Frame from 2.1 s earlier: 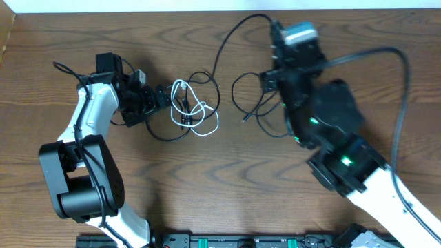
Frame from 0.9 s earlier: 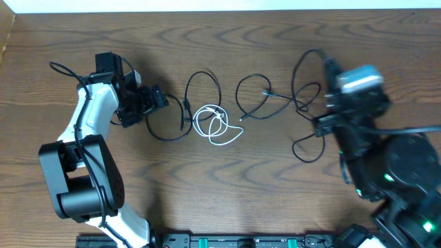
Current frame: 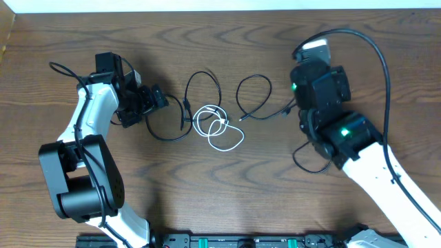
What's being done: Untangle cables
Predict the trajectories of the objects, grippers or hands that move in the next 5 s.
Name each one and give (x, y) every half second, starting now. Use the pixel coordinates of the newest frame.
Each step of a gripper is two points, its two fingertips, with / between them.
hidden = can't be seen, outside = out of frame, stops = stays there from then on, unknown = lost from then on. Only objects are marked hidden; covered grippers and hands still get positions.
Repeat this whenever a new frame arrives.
long black cable: (287, 118) (283, 120) (276, 117) (276, 117) (276, 117) (276, 117) (274, 116) (272, 115) (271, 115) (270, 115) (268, 114)
robot's right gripper: (322, 67)/(322, 67) (281, 97)/(295, 95) (263, 112)/(287, 110) (260, 109)/(290, 111) (261, 112)/(284, 122) (266, 102)/(284, 119) (271, 98)/(285, 112) (267, 96)/(282, 106) (261, 96)/(284, 107) (256, 97)/(278, 106) (255, 96)/(277, 104)

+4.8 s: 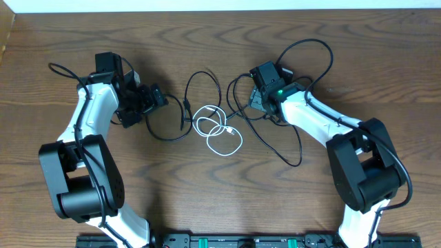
long black cable: (268, 114) (267, 113) (265, 113) (262, 111) (268, 109) (330, 114) (404, 121) (434, 134) (428, 141) (426, 138) (427, 138)
robot's right gripper: (256, 97)/(277, 105) (254, 96)/(277, 104) (248, 95)/(273, 104) (260, 102)/(266, 103) (271, 95)/(271, 95) (318, 46)/(318, 46) outside outside outside (430, 117)/outside outside

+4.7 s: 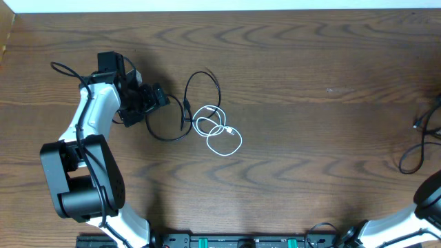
long black cable: (427, 136) (428, 139) (429, 142) (431, 143) (432, 139) (429, 132) (422, 120) stops
robot's right gripper: outside outside (428, 156)/(428, 156) (436, 156)/(437, 157) outside (436, 97)/outside (387, 109)/(391, 137) (393, 94)/(401, 122) (355, 103)/(372, 124) (308, 100)/(330, 109) (270, 101)/(293, 101)

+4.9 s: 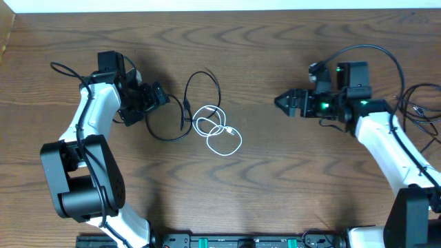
white cable: (216, 129) (216, 129) (216, 129) (216, 129) (216, 128) (216, 127) (218, 111) (221, 111) (221, 122) stops
robot's right gripper: (275, 100)/(299, 102) (241, 106)/(265, 100) (208, 117)/(236, 104) (201, 130)/(221, 119) (213, 121)/(218, 118) (221, 115)/(221, 115) (232, 92)/(232, 92) (239, 93)/(239, 93) (219, 112)/(231, 107) (215, 114)/(231, 111) (221, 117)/(237, 116)

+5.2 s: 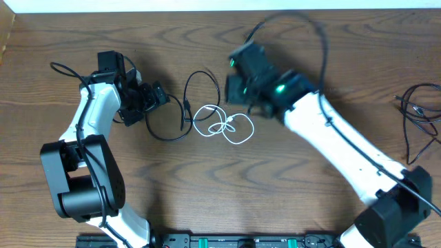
white cable: (223, 125) (223, 125) (223, 125) (223, 126) (223, 128) (234, 128) (239, 126) (234, 124) (232, 121) stops
robot's right gripper: (227, 87)/(246, 89) (205, 103)/(238, 105) (200, 117)/(232, 127) (208, 129)/(230, 139) (217, 135)/(222, 137) (239, 139)/(239, 139) (240, 128)/(247, 131) (228, 127)/(237, 130) (224, 122)/(233, 126) (223, 122)/(234, 126) (226, 124)/(236, 129)

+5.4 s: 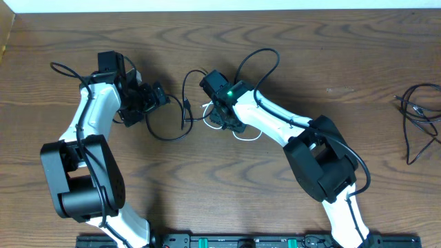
white cable: (232, 121) (239, 120) (248, 118) (242, 112) (233, 113) (231, 113) (231, 113) (233, 112) (233, 112) (249, 110) (264, 107)
short black cable: (184, 109) (185, 109) (186, 109) (186, 109) (186, 109) (186, 109) (186, 109) (186, 109) (186, 109) (190, 111) (203, 112)
robot's right gripper: (222, 119)/(234, 125) (245, 125)/(249, 127) (264, 129)/(266, 130) (235, 114)/(246, 116) (216, 119)/(240, 116) (219, 118)/(246, 115) (219, 118)/(247, 115) (230, 115)/(248, 113) (231, 117)/(243, 114) (256, 115)/(256, 115) (270, 111)/(271, 110)

